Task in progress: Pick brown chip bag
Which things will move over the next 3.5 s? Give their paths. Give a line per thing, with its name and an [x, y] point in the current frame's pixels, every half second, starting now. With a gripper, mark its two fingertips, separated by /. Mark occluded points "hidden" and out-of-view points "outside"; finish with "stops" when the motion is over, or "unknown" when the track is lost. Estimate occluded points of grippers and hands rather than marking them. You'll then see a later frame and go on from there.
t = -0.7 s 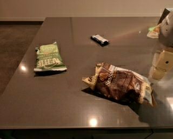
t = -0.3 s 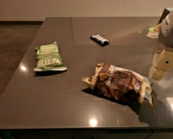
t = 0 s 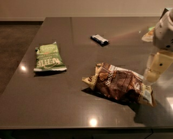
brown chip bag: [121, 84] [121, 84] [121, 84] [121, 84] [120, 85] [118, 81] [115, 78] [113, 76]
robot gripper: [146, 84]/[142, 39] [135, 94]/[132, 50] [128, 103]/[125, 60] [124, 106]/[122, 69] [121, 100]/[121, 75] [120, 92]/[120, 73] [118, 84]/[119, 70] [117, 78]/[118, 68]

